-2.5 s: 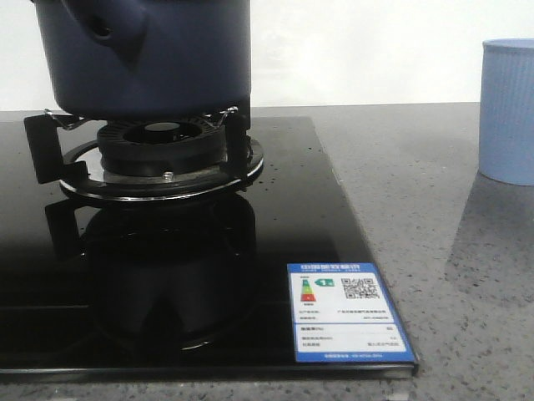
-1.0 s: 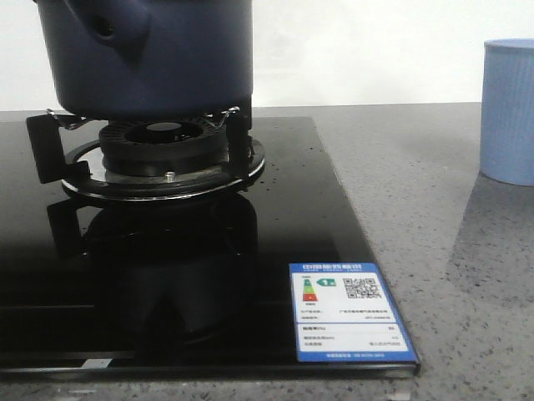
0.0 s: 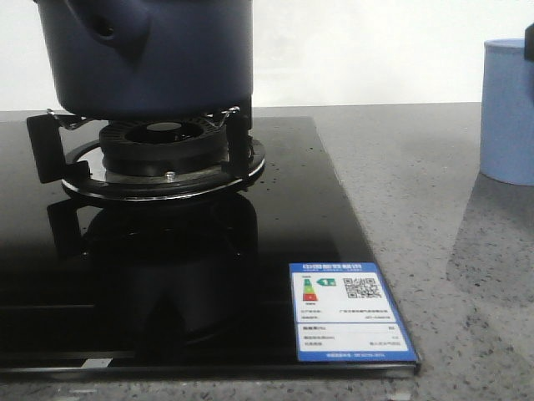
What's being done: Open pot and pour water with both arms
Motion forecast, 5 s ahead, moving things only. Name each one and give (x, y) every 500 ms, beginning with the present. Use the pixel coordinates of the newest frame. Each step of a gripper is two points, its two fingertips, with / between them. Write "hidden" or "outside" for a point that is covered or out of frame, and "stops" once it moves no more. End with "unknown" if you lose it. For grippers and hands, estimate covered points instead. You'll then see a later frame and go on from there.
right gripper: (526, 47)/(532, 42) (503, 82)/(514, 70) outside outside outside outside outside outside outside outside outside

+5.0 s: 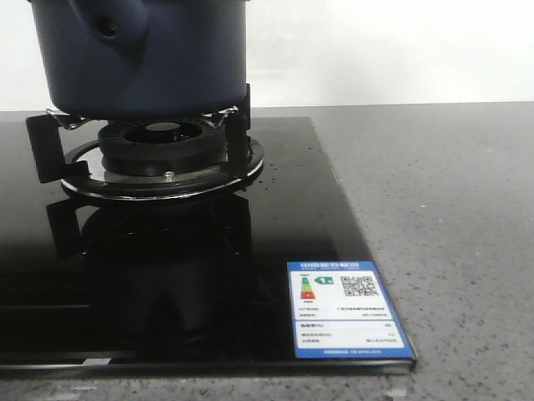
light blue ribbed cup: hidden hidden hidden (505, 32) (508, 60) (485, 96) (481, 107) stops
right gripper: outside outside outside (453, 13)/(482, 7) (465, 41)/(487, 35) (432, 54)/(464, 49) outside outside outside outside outside

